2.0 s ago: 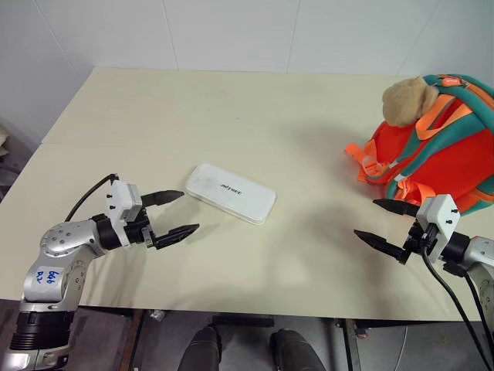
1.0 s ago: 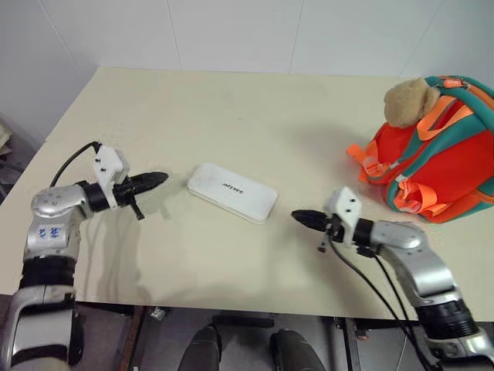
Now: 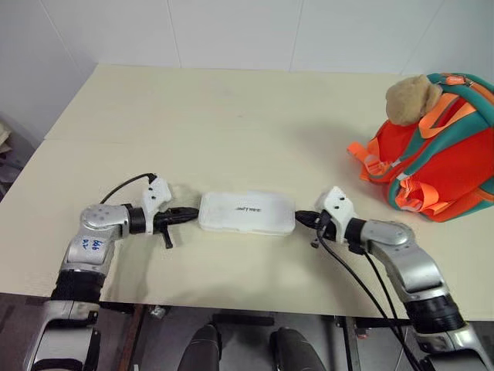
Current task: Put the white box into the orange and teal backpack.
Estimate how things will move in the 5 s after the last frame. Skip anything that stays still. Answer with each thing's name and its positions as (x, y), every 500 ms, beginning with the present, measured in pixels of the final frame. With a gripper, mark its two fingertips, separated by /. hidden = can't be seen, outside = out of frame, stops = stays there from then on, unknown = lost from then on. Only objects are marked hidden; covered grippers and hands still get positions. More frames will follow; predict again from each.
white box: (247, 213) (273, 229) (273, 229) (273, 229) (272, 229) (270, 229) (271, 229) (274, 231) (244, 213) (244, 208) (234, 200)
orange and teal backpack: (440, 147) (440, 147) (440, 147) (440, 147) (440, 147) (440, 147) (440, 147) (440, 147) (440, 147) (440, 147) (409, 161)
tan plush zipper charm: (409, 100) (409, 100) (409, 100) (409, 100) (409, 100) (409, 100) (409, 100) (409, 100) (409, 100) (409, 100) (377, 122)
left gripper: (199, 211)/(198, 214) (222, 226)/(221, 230) (204, 216)/(212, 228) (210, 215)/(222, 229) (223, 224)/(235, 235) (228, 232)/(239, 238) (232, 229)/(242, 231) (233, 230)/(241, 233) (208, 220)/(215, 220) (209, 217)/(215, 217) (201, 211)/(207, 211)
right gripper: (295, 213)/(295, 216) (321, 230)/(321, 233) (339, 217)/(329, 233) (334, 220)/(321, 240) (322, 227)/(307, 246) (319, 232)/(304, 253) (321, 244)/(312, 268) (324, 247)/(315, 272) (409, 188)/(382, 201) (392, 162)/(383, 158) (370, 182)/(363, 180)

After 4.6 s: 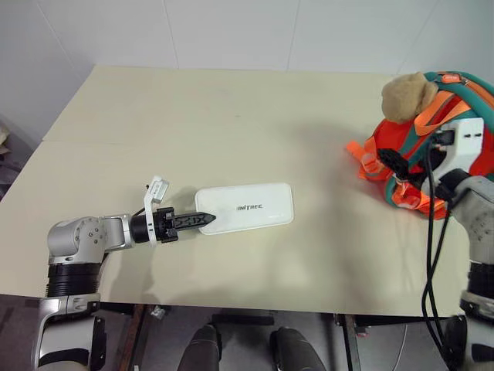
white box: (244, 208) (231, 199) (219, 189) (217, 177) (228, 151) (259, 151) (287, 165) hidden hidden hidden hidden
orange and teal backpack: (440, 147) (401, 165) (362, 183) (348, 197) (352, 200) (353, 197) (354, 196) (353, 196) (349, 197) stops
tan plush zipper charm: (409, 100) (370, 127) (330, 154) (322, 180) (333, 202) (331, 199) (327, 195) (319, 192) (311, 195) (310, 196) (307, 186)
left gripper: (210, 217)/(216, 217) (199, 210)/(205, 210) (189, 202)/(194, 202) (180, 192)/(186, 195) (169, 170)/(178, 179) (206, 158)/(212, 170) (260, 157)/(260, 175) (299, 168)/(297, 187) (262, 156)/(260, 193) (296, 166)/(287, 210) (302, 171)/(293, 204)
right gripper: (386, 155)/(378, 151) (367, 189)/(359, 188) (347, 222)/(340, 224) (342, 240)/(335, 243) (340, 237)/(334, 239) (336, 236)/(329, 238) (330, 235)/(324, 236) (323, 234)/(316, 236) (319, 235)/(313, 237) stops

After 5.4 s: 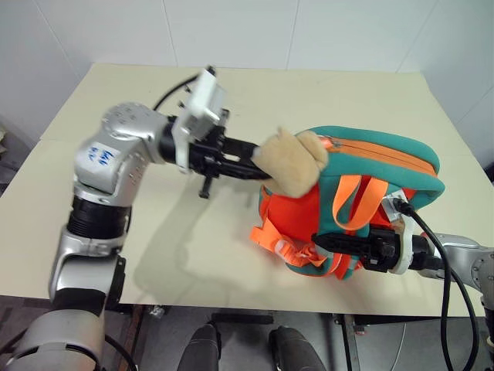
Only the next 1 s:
orange and teal backpack: (346, 198) (346, 199) (354, 204)
tan plush zipper charm: (291, 162) (245, 170) (252, 211)
left gripper: (276, 156)/(272, 177) (239, 168)/(239, 179) (249, 211)/(248, 221)

